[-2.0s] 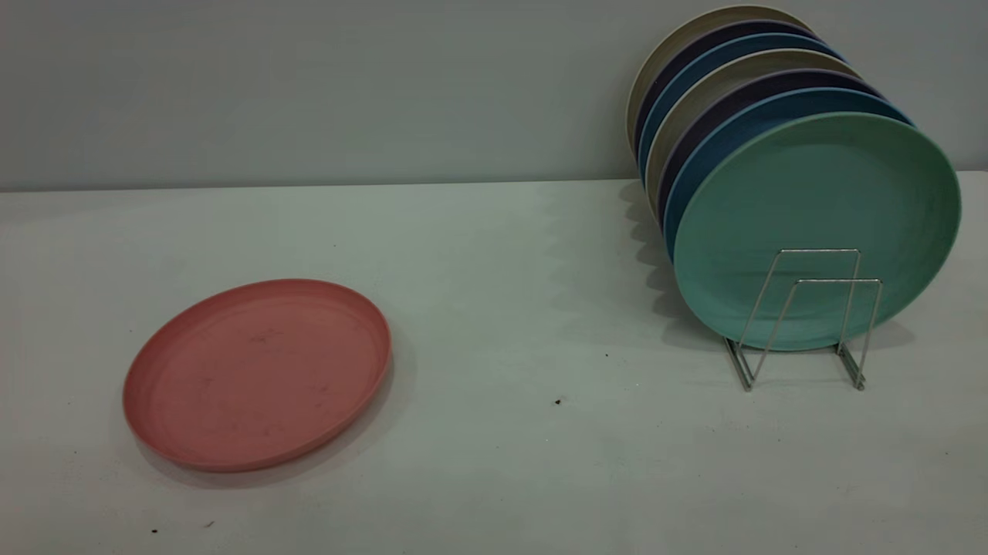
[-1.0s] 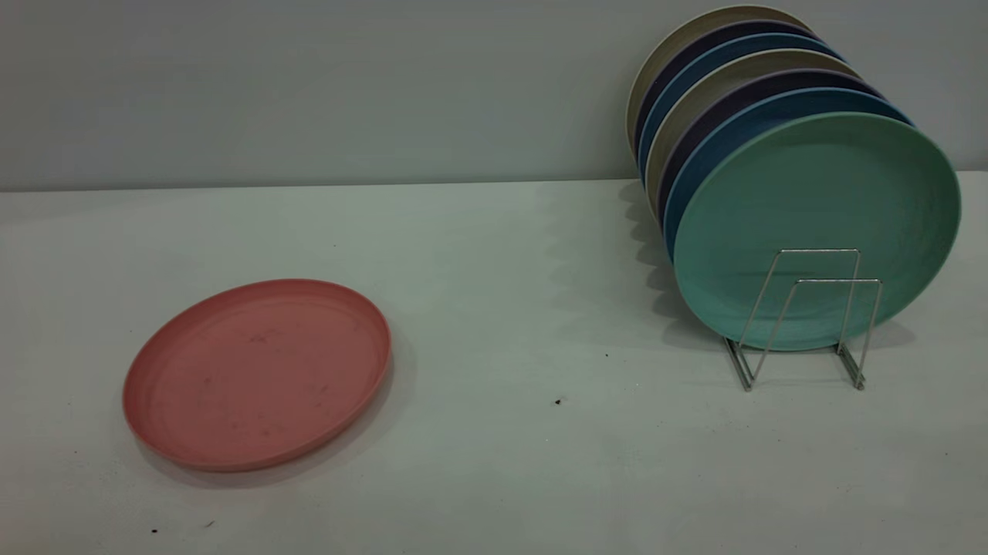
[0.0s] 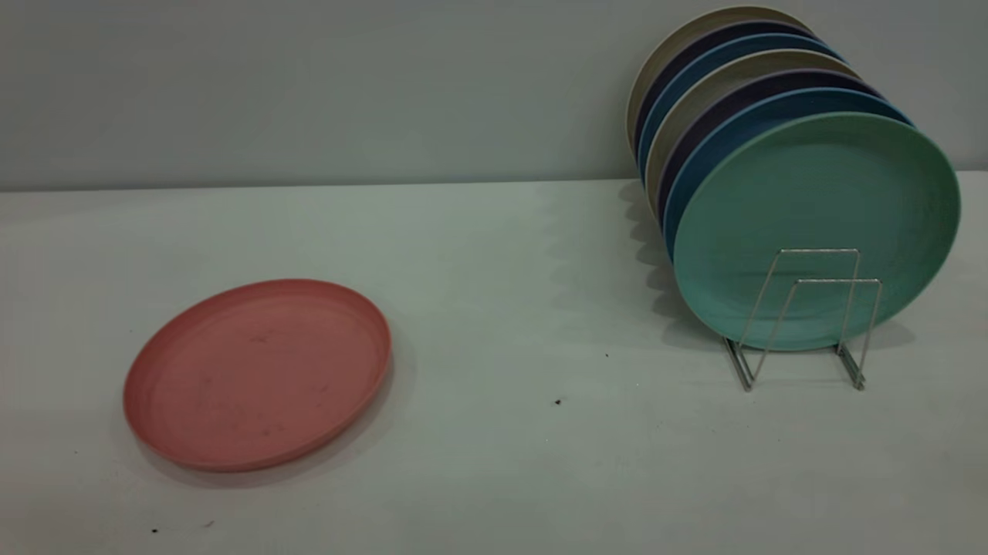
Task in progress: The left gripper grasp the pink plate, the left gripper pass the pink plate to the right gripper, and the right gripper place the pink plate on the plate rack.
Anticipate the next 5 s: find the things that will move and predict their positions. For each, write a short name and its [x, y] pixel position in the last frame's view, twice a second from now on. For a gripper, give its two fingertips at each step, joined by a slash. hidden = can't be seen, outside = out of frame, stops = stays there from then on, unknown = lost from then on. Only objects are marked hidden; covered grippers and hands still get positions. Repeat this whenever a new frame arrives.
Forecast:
pink plate: [258, 375] [258, 375] [258, 375] [258, 375] [258, 375] [258, 374] [277, 362] [308, 323] [367, 273] [466, 282] [566, 290]
robot's left gripper: outside outside outside [31, 401]/[74, 381] [100, 425]/[139, 400] [130, 426]/[165, 400] [166, 418]/[180, 407] [194, 365]/[195, 364] [252, 290]/[254, 289] [376, 315]/[377, 314] [443, 311]/[444, 311]
robot's right gripper: outside outside outside outside outside outside outside [950, 212]/outside [818, 200]/[859, 212] [774, 275]/[811, 289] [753, 262]/[787, 279]

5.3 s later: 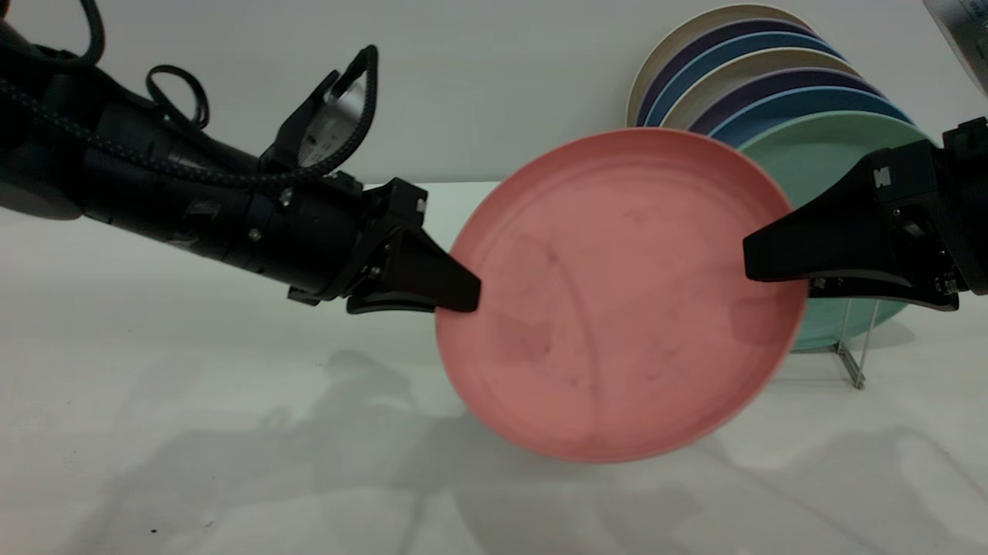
pink plate: [622, 294] [659, 275] [683, 267] [674, 256] [771, 200] [860, 137] [853, 106] [875, 112] [895, 125] [887, 133] [870, 168]
robot's left gripper: [472, 298]/[474, 298] [501, 283]/[502, 282] [514, 272]/[516, 270] [477, 259]/[481, 254] [223, 260]/[244, 238] [187, 287]/[210, 264] [161, 327]/[189, 307] stops
robot's right gripper: [751, 258]/[783, 276] [757, 260]/[777, 271] [758, 260]/[773, 269] [757, 258]/[765, 263] [816, 235]/[823, 229] [947, 75]/[952, 59] [926, 28]/[927, 12] [981, 18]/[979, 5] [940, 39]/[939, 27] [927, 65]/[926, 54] [921, 72]/[919, 60]

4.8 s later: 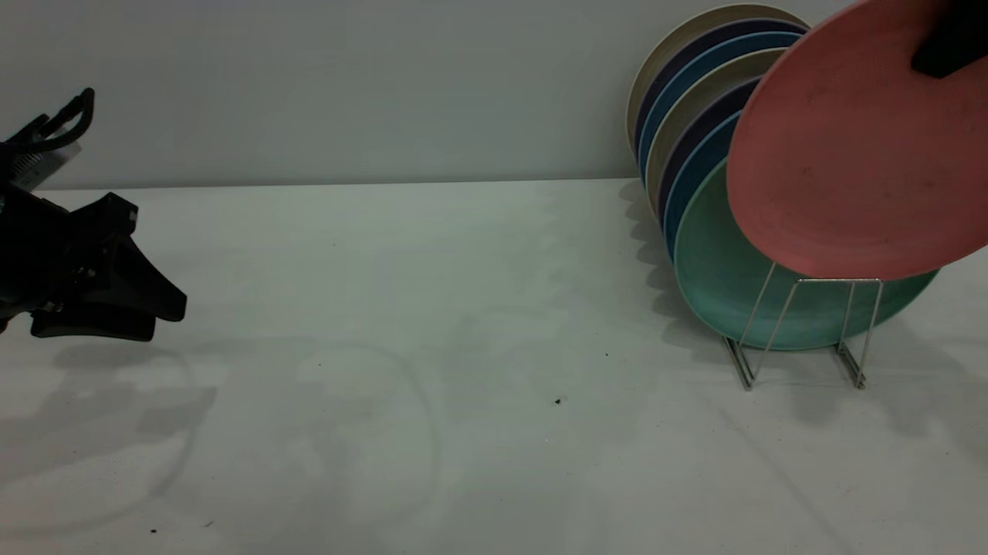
pink plate: [885, 136] [853, 202] [834, 256] stops
robot's left gripper: [156, 328]/[184, 309] [155, 328]/[184, 309] [155, 328]/[184, 309] [136, 352]/[166, 335] outside outside outside outside outside outside outside
robot's right gripper: [927, 66]/[926, 54] [902, 90]/[900, 69] [879, 114]/[876, 92] [867, 121]/[886, 122] outside outside outside outside outside outside outside

